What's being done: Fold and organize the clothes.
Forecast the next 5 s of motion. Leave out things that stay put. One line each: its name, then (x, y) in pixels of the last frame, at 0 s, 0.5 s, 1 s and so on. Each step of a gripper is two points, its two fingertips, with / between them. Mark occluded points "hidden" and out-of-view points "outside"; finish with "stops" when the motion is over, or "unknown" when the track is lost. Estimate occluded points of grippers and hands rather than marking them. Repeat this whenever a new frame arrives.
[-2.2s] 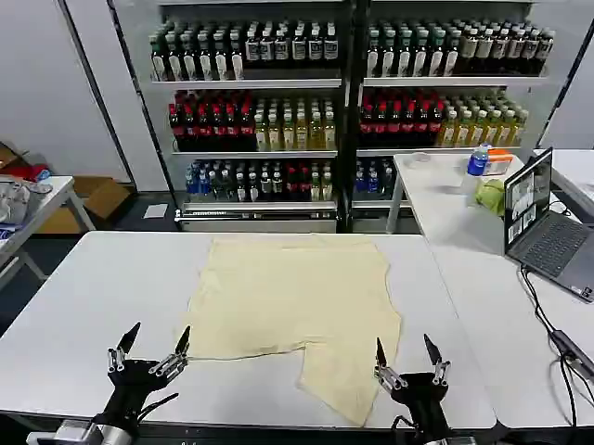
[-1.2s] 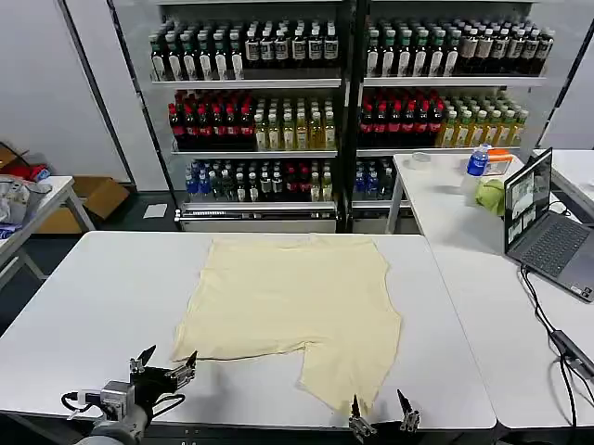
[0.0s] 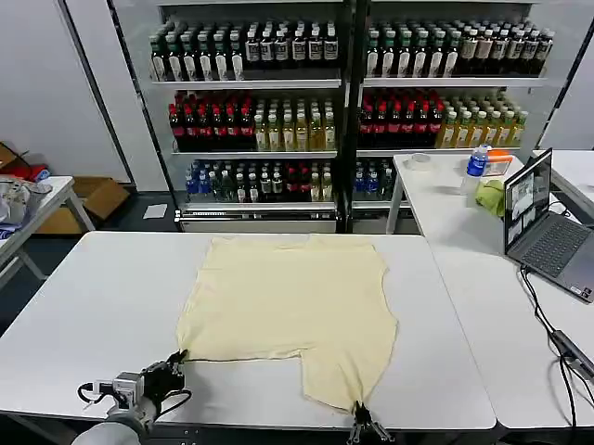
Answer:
pale yellow T-shirt: (296, 308) (295, 311) (294, 311) (293, 309) (291, 303) (289, 297) stops
robot's left gripper: (185, 356)/(185, 356) (184, 351)/(184, 351) (176, 346)/(176, 346) (175, 338)/(175, 338) (180, 330)/(180, 330) (185, 321)/(186, 321) (193, 320)/(193, 320) (179, 318)/(209, 323) (170, 322)/(201, 326) (171, 326)/(201, 329) (183, 330)/(184, 330)
robot's right gripper: (355, 408)/(355, 408) (367, 397)/(367, 397) (387, 377)/(387, 377) (392, 350)/(392, 350) (383, 316)/(383, 316) (369, 296)/(369, 296) (361, 296)/(361, 296) (345, 304)/(377, 297) (358, 310)/(390, 305) (368, 331)/(400, 328) (378, 340)/(378, 340)

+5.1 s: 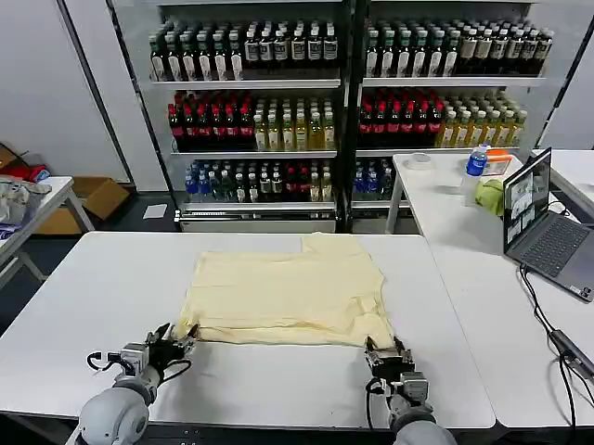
pale yellow T-shirt: (290, 295) (293, 301) (299, 312) (306, 327) (310, 341) (311, 346) stops
robot's left gripper: (184, 331)/(185, 331) (187, 333)/(187, 333) (190, 343)/(190, 343) (186, 364)/(186, 364) (166, 373)/(202, 380) (156, 362)/(192, 370) (160, 331)/(193, 336) (186, 300)/(216, 304) (204, 286)/(231, 290) (204, 285)/(231, 289) (219, 293)/(219, 293)
robot's right gripper: (376, 343)/(376, 343) (378, 351)/(378, 351) (397, 361)/(397, 361) (414, 377)/(414, 377) (404, 386)/(442, 374) (411, 361)/(450, 350) (385, 313)/(420, 308) (360, 276)/(389, 272) (351, 266)/(378, 262) (346, 260)/(372, 258) (356, 264)/(356, 264)

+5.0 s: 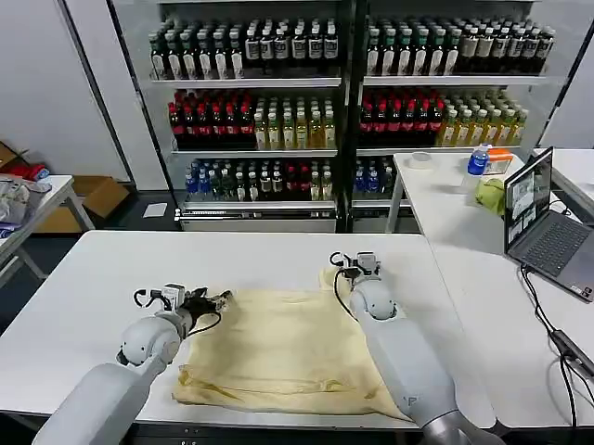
pale yellow T-shirt: (311, 346) (310, 346) (309, 345) (304, 343) (300, 345) (299, 356) (299, 365) stops
robot's left gripper: (219, 293)/(219, 293) (222, 299)/(222, 299) (220, 293)/(221, 293) (211, 287)/(211, 287) (203, 292)/(204, 292) (202, 314)/(202, 314) (203, 334)/(203, 334) (185, 339)/(214, 345) (177, 333)/(208, 338) (170, 341)/(203, 340) (181, 360)/(212, 356)
robot's right gripper: (356, 264)/(356, 264) (353, 267)/(353, 267) (354, 261)/(354, 261) (359, 248)/(359, 248) (378, 259)/(378, 259) (391, 283)/(391, 283) (391, 311)/(391, 311) (368, 320)/(400, 316) (368, 319)/(401, 315) (383, 318)/(418, 316) (391, 318)/(427, 316)

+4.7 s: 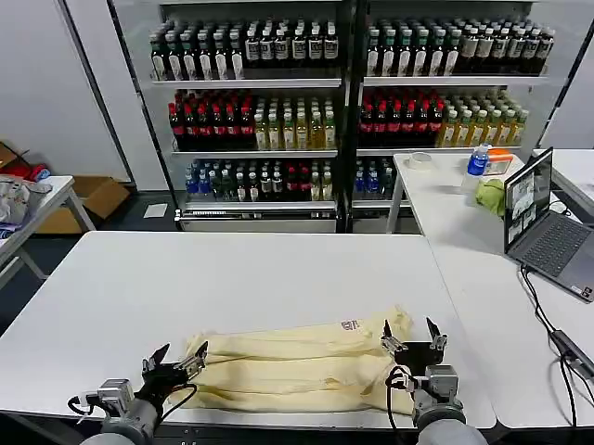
pale yellow T-shirt: (299, 368) (299, 368) (301, 368) (293, 367) (255, 362) (197, 352) (220, 353) (239, 354) (243, 354) stops
robot's left gripper: (175, 347)/(207, 344) (192, 361)/(207, 359) (204, 363)/(204, 363) (190, 354)/(190, 354) (146, 334)/(146, 334) (91, 311)/(92, 311) (148, 301)/(148, 301) (206, 307)/(206, 306) (253, 311)/(254, 311) (261, 319)/(287, 311) (241, 318)/(267, 310)
robot's right gripper: (387, 319)/(422, 317) (392, 317)/(428, 316) (394, 316)/(430, 315) (394, 315)/(430, 314) (398, 312)/(434, 310) (395, 310)/(432, 308) (391, 313)/(427, 310) (386, 312)/(422, 309) stops

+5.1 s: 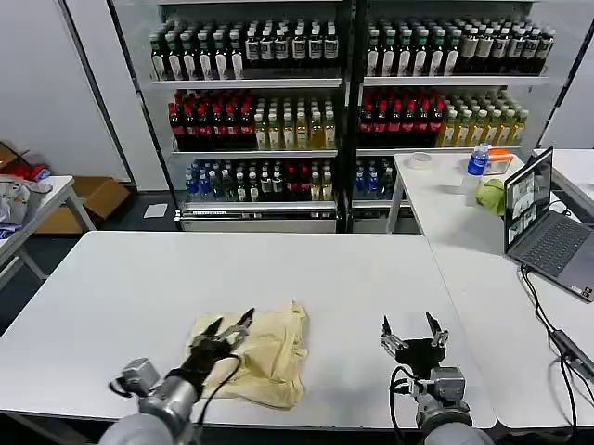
pale yellow T-shirt: (245, 357) (245, 357) (245, 357) (245, 357) (245, 357) (245, 356) (216, 349) (123, 313) (78, 288) (158, 316) (214, 320)
robot's left gripper: (225, 320)/(252, 312) (189, 337)/(217, 330) (185, 345)/(210, 336) (192, 347)/(214, 335) (206, 339)/(207, 338) (203, 333)/(203, 333) (190, 326)/(190, 325) (81, 276)/(81, 276) (96, 261)/(97, 261) (211, 297)/(211, 297) (277, 301)/(278, 301)
robot's right gripper: (383, 315)/(420, 311) (390, 317)/(426, 314) (394, 319)/(431, 316) (398, 320)/(436, 317) (399, 321)/(436, 318) (398, 320)/(436, 317) (399, 318)/(437, 315) (394, 311)/(432, 308) (394, 314)/(432, 312) (404, 322)/(442, 320) (409, 322)/(448, 321)

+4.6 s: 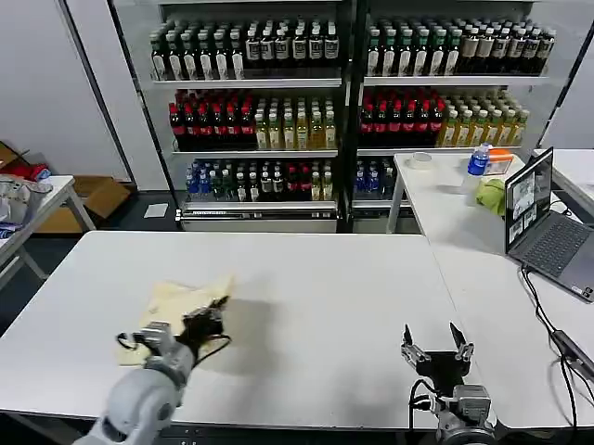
pale yellow T-shirt: (174, 322) (224, 319) (265, 317) (265, 318) (265, 318) (265, 318) (265, 318) (268, 317) (275, 316) stops
robot's left gripper: (226, 299)/(227, 299) (287, 299)/(288, 299) (311, 290)/(340, 291) (267, 280)/(295, 277) (165, 294)/(197, 291) (138, 303)/(172, 300) (132, 306)/(168, 304) (133, 307)/(168, 304) (137, 305)/(172, 302) (142, 302)/(176, 300) (148, 302)/(182, 300)
robot's right gripper: (405, 323)/(443, 321) (409, 321)/(448, 320) (402, 315)/(440, 313) (386, 304)/(423, 300) (369, 295)/(404, 292) (327, 300)/(357, 304) (307, 305)/(312, 306) (306, 304)/(306, 304) (319, 298)/(319, 298) (317, 291)/(345, 295) (346, 280)/(379, 279)

